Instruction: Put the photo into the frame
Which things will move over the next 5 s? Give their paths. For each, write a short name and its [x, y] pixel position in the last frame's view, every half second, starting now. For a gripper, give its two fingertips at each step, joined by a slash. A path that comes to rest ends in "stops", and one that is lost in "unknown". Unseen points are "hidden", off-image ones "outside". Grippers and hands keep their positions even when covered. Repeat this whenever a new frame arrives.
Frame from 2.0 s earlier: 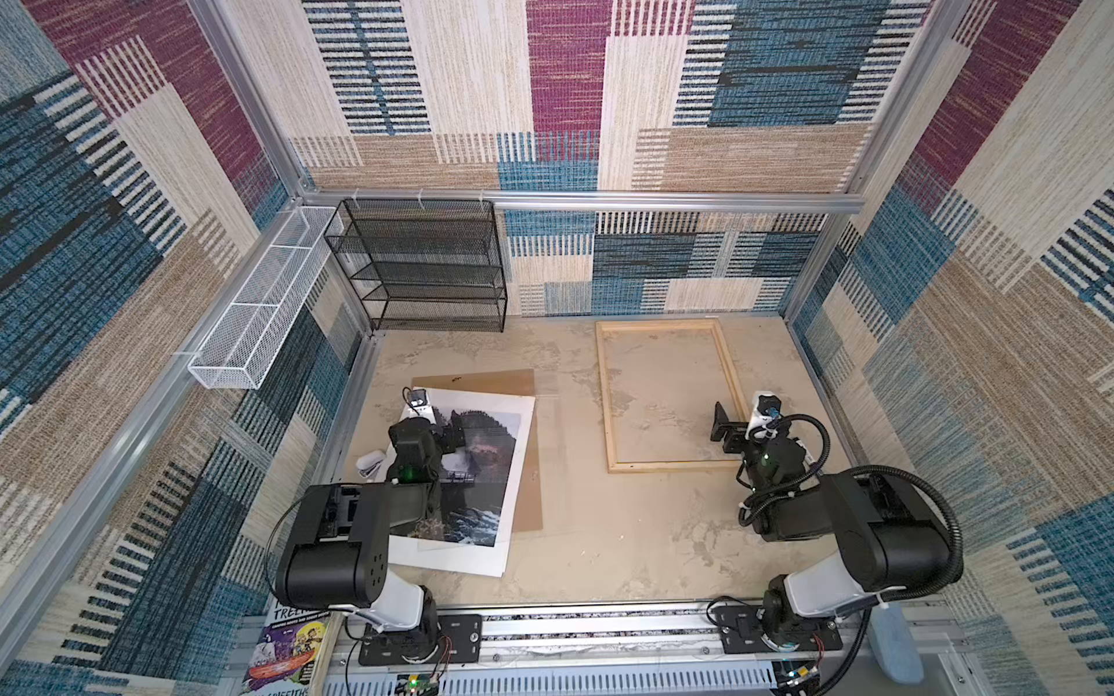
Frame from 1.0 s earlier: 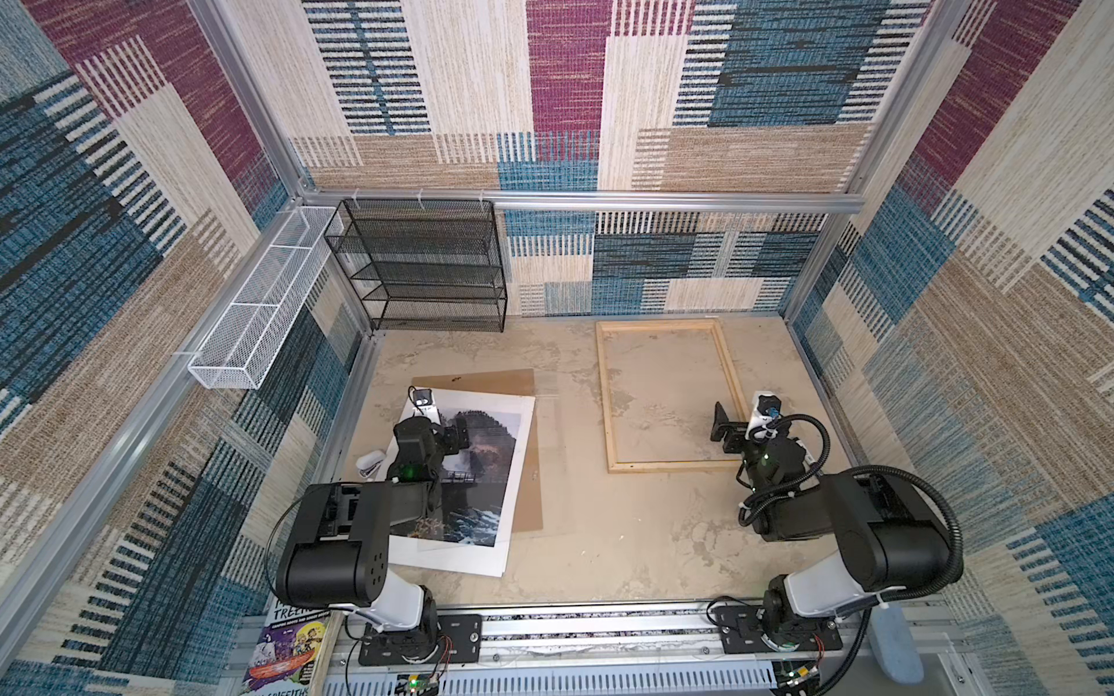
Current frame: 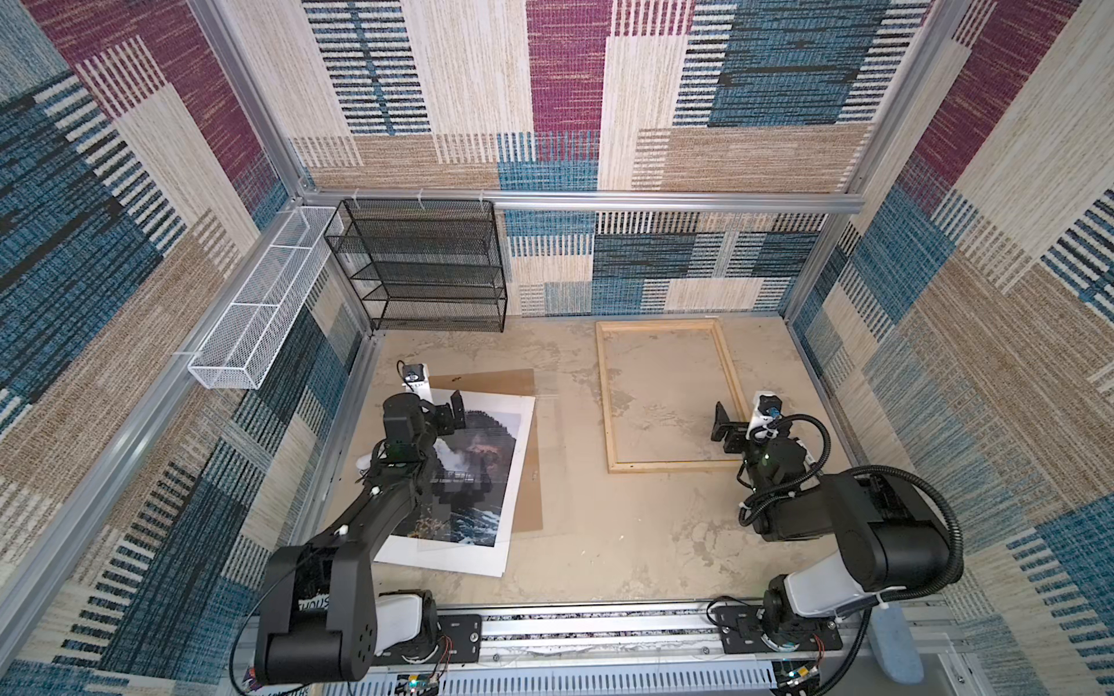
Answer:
robot's left gripper: [412, 397]/[456, 393] [406, 434]/[446, 411] [412, 478]/[451, 451] [418, 492]/[455, 465] [422, 489]/[459, 462] [422, 489]/[458, 462] [424, 485]/[458, 460] [424, 485]/[458, 460] [424, 485]/[458, 461] [424, 483]/[458, 459] [431, 479]/[465, 455]
robot's right gripper: [720, 404]/[765, 406] [738, 344]/[784, 352] [619, 378]/[647, 376] [560, 421]/[588, 420] [550, 428]/[580, 429] [547, 435]/[576, 437] [537, 436]/[562, 441] [536, 437]/[554, 442] [538, 438]/[549, 442] [541, 439]/[544, 440] [539, 440]/[539, 440]

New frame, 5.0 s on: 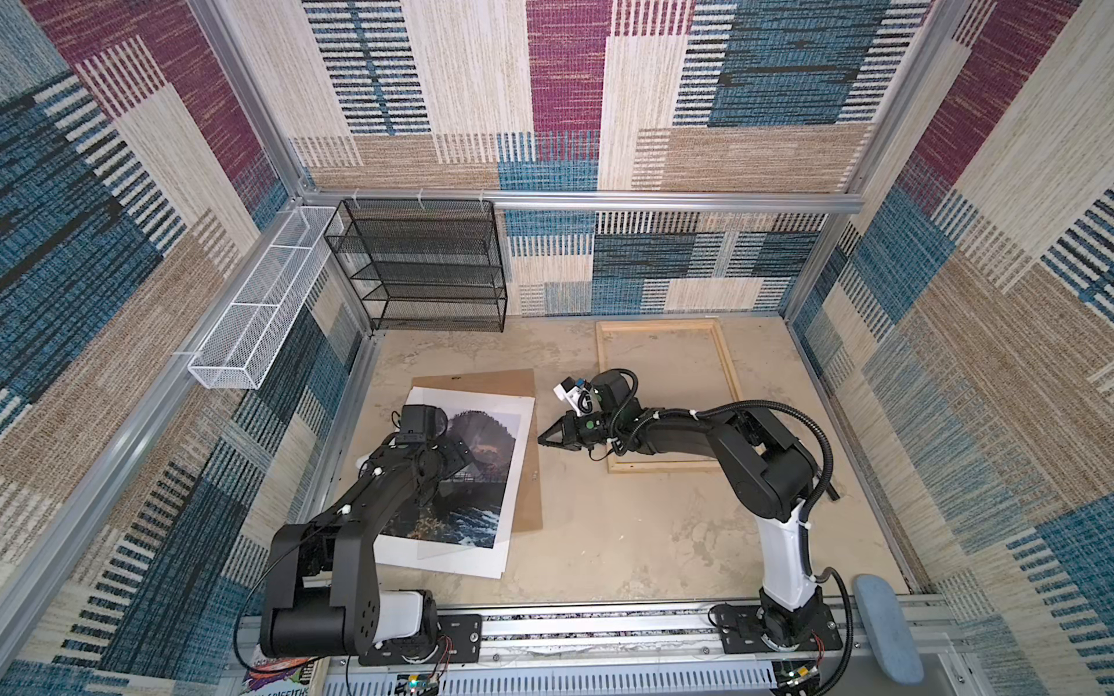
clear plastic sheet: [456, 473] [465, 465] [485, 451] [499, 440] [526, 425] [572, 405] [616, 388] [645, 387] [650, 391] stops
robot's left gripper: [431, 479]/[465, 455] [427, 472]/[461, 447] [430, 470]/[465, 445] [433, 469]/[466, 444] [447, 462]/[480, 441] [497, 448]/[529, 434] [543, 425]/[574, 415] [567, 413]/[596, 403] [577, 414]/[605, 405] [584, 420]/[612, 412] [589, 427]/[612, 420]
robot's right gripper: [539, 440]/[539, 440] [546, 429]/[546, 429] [565, 418]/[565, 418] [575, 412]/[575, 412] [591, 399]/[591, 399] [632, 386]/[632, 386] [676, 369]/[677, 369] [702, 381]/[703, 381] [703, 382]/[707, 384] [700, 393]/[708, 400] [704, 396]/[711, 403]

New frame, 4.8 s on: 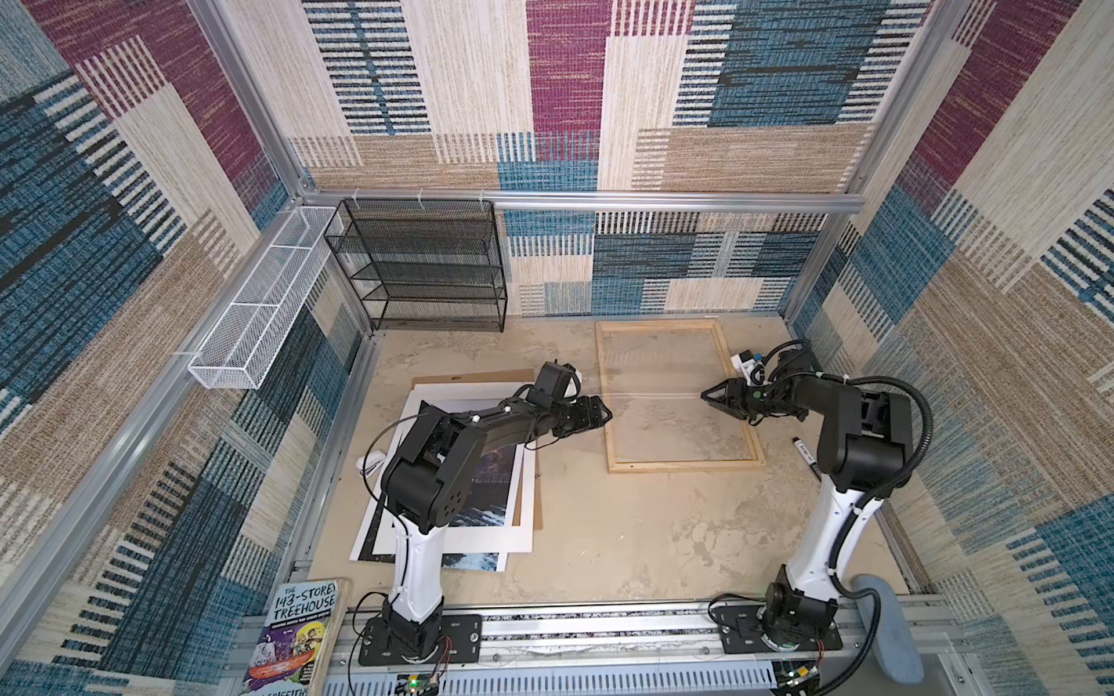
robot's right gripper: [702, 395]/[710, 401] [706, 394]/[714, 402] [711, 376]/[716, 380] [711, 380]/[715, 383] [718, 383]/[720, 385] stops

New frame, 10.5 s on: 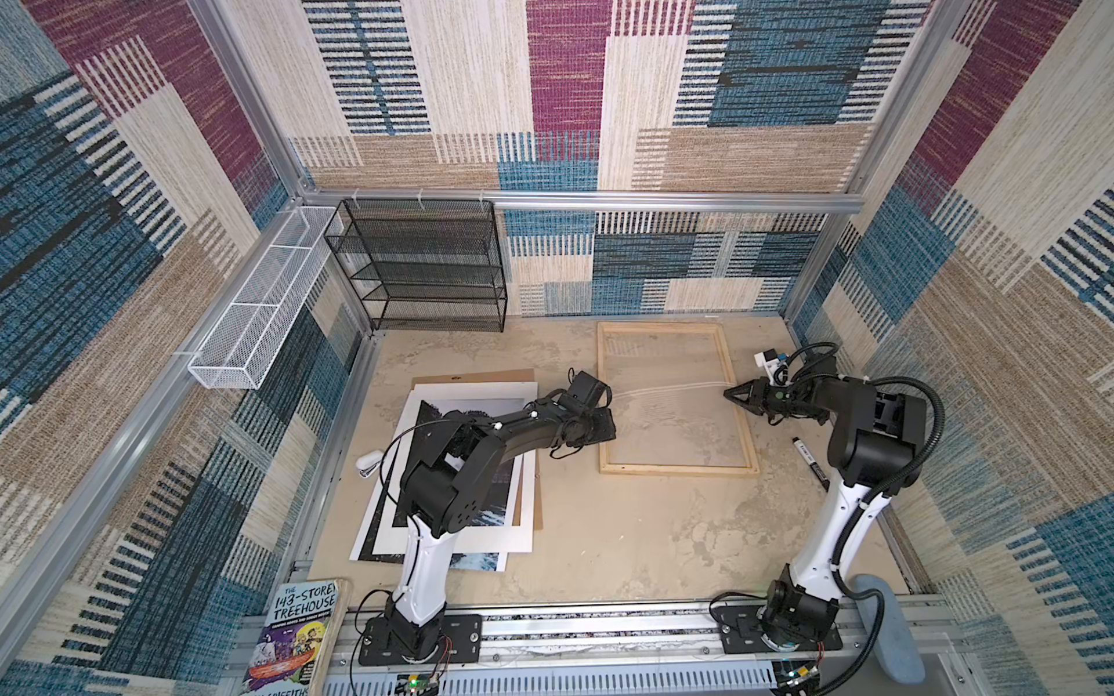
robot's left gripper: [595, 434]/[615, 429] [587, 423]/[614, 417] [579, 380]/[607, 376] [586, 365]/[613, 363] [584, 370]/[610, 370] [589, 373]/[617, 377] [589, 384]/[617, 390] [584, 378]/[612, 384] [565, 375]/[593, 381] stops

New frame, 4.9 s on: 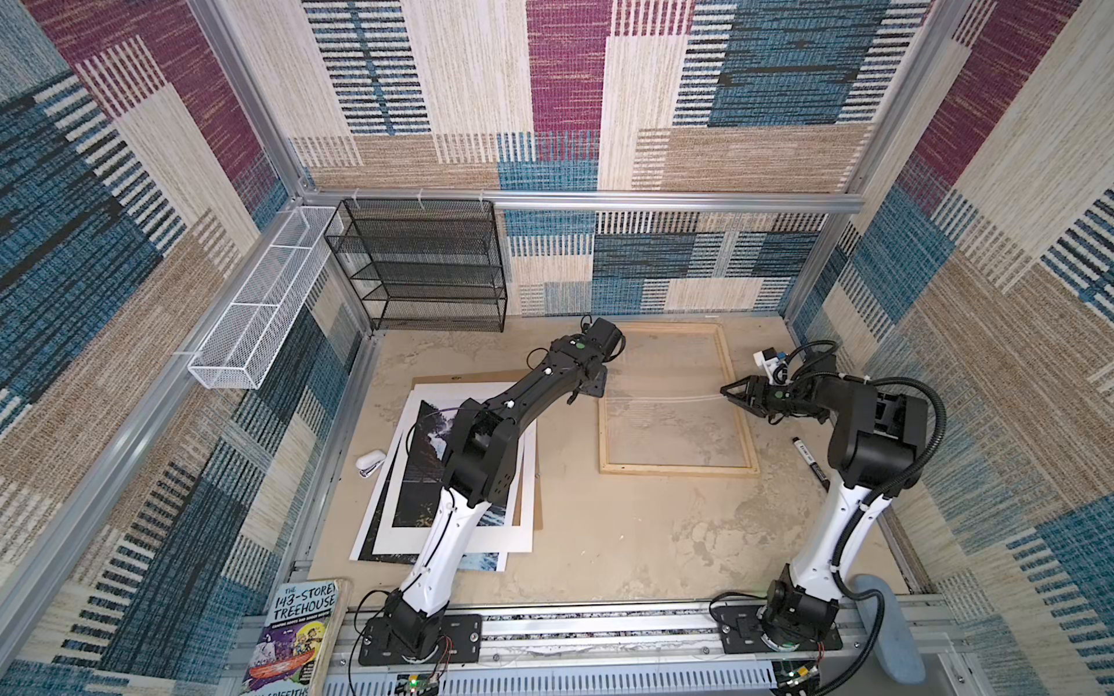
wooden picture frame: [670, 397] [681, 398] [684, 398] [684, 398] [684, 398] [684, 398] [674, 400] [665, 404] [656, 409] stops
clear plastic sheet: [670, 397] [681, 398] [684, 398] [684, 398] [684, 398] [684, 398] [674, 400] [665, 404] [656, 409] stops
robot's left gripper: [563, 378]/[592, 384] [562, 379]/[591, 385] [572, 388]/[601, 391] [595, 392]/[623, 394] [601, 395]/[627, 397] [598, 407]/[620, 408] [594, 411]/[614, 412] [577, 425]/[598, 426] [571, 443]/[591, 442] [578, 450]/[597, 449] [578, 443]/[601, 441]
robot's right gripper: [723, 390]/[731, 397] [732, 388]/[742, 397] [737, 387]/[749, 397] [741, 384]/[754, 394] [743, 384]/[758, 394] [744, 384]/[758, 395] [738, 394]/[749, 405] [713, 404]/[723, 414] [711, 416]/[722, 426] [717, 427]/[731, 438] [715, 437]/[729, 446]

